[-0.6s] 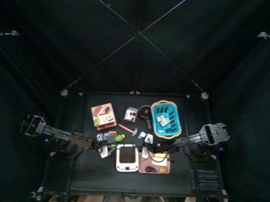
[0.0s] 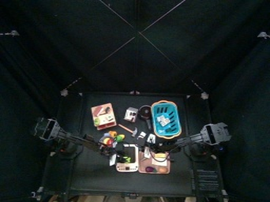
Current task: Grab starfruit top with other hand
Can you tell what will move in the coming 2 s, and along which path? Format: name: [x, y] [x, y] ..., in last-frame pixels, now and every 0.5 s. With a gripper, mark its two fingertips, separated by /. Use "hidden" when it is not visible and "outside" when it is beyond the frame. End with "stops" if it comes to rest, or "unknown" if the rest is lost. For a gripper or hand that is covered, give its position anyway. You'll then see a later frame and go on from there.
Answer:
green toy starfruit: [127, 160] [129, 156] [131, 153] [132, 153] hidden
robot's left gripper: [127, 155]/[126, 163] [130, 151]/[129, 158] [130, 149]/[130, 156] [127, 147]/[127, 156] [110, 137]/[108, 146]
robot's right gripper: [140, 150]/[142, 141] [140, 150]/[142, 141] [140, 150]/[142, 141] [139, 150]/[142, 141] [132, 159]/[135, 150]

